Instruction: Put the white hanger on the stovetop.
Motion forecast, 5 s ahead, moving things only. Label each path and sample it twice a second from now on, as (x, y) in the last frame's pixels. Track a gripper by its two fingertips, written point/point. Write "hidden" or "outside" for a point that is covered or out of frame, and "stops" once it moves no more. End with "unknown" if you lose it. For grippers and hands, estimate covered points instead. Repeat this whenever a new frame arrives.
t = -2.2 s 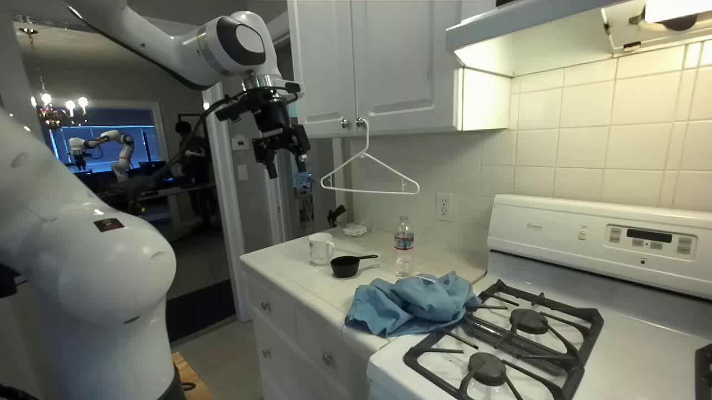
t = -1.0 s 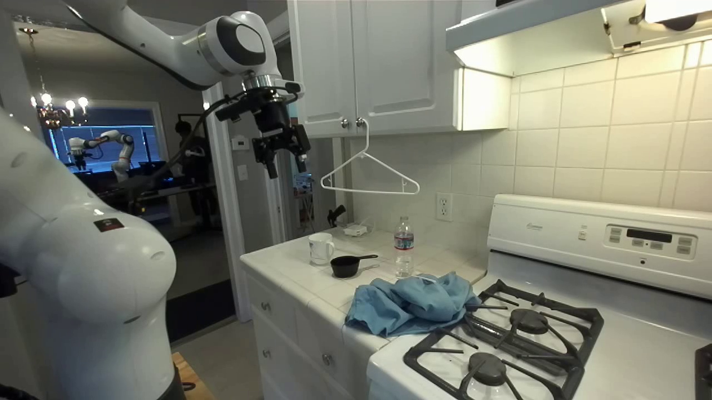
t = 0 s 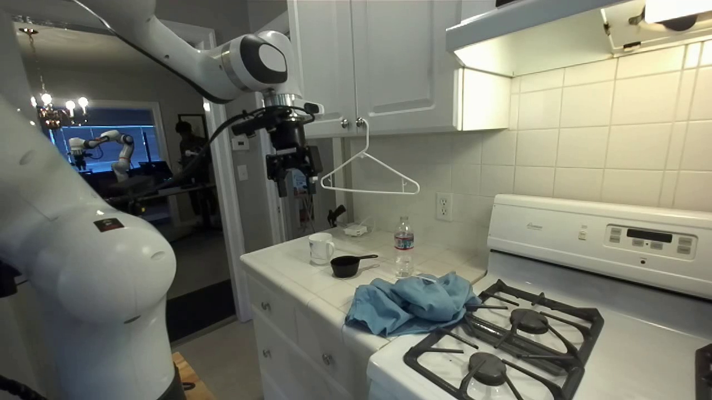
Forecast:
gripper: (313, 193)/(286, 196) (324, 228)/(300, 226) (324, 236)/(304, 231) (366, 225)/(356, 217) (416, 181)/(410, 171) (426, 160)/(417, 151) (382, 175)/(369, 169) (380, 175)/(367, 170) (379, 175)/(366, 170) (352, 162)/(334, 157) (348, 147)/(326, 146)

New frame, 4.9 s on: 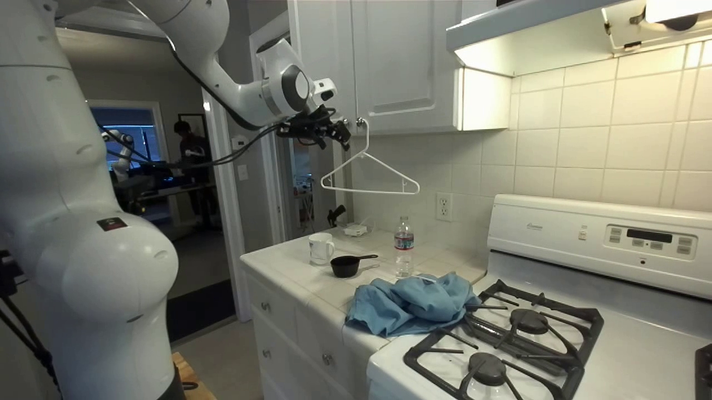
white plastic hanger: (368, 169) (368, 169) (368, 169) (368, 169) (368, 169) (368, 169) (368, 169) (368, 169) (373, 166) (377, 164) (381, 161)
gripper: (347, 149)/(325, 148) (360, 146)/(339, 146) (356, 144)/(337, 144) (359, 153)/(341, 154) (366, 136)/(347, 141) (373, 148)/(355, 153) (374, 146)/(357, 148) (375, 144)/(360, 145) (372, 146)/(366, 146) (375, 140)/(374, 140) (381, 139)/(380, 139)

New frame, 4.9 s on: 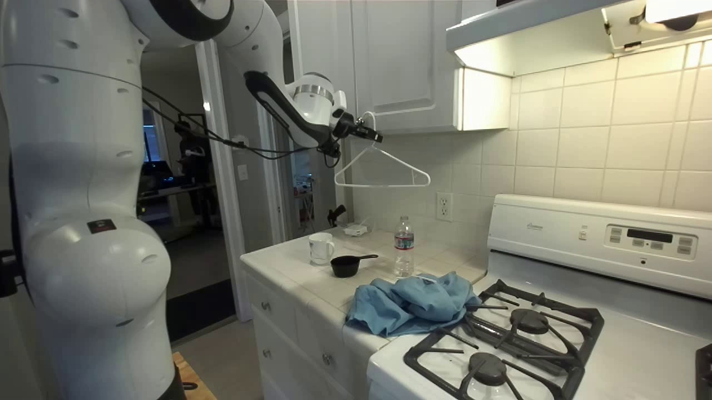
white plastic hanger: (379, 161) (390, 160) (388, 175) (383, 204) (400, 230) (425, 264) (450, 299) (473, 330) (473, 348) (456, 370) (456, 370)
gripper: (380, 139)/(379, 139) (395, 132)/(394, 131) (396, 141)/(394, 141) (379, 193)/(377, 193) (427, 181)/(424, 181) (465, 212)/(462, 213) (479, 259)/(476, 260) (503, 298)/(500, 298) (513, 313)/(512, 313) (502, 338)/(499, 336) (499, 270)/(490, 268)

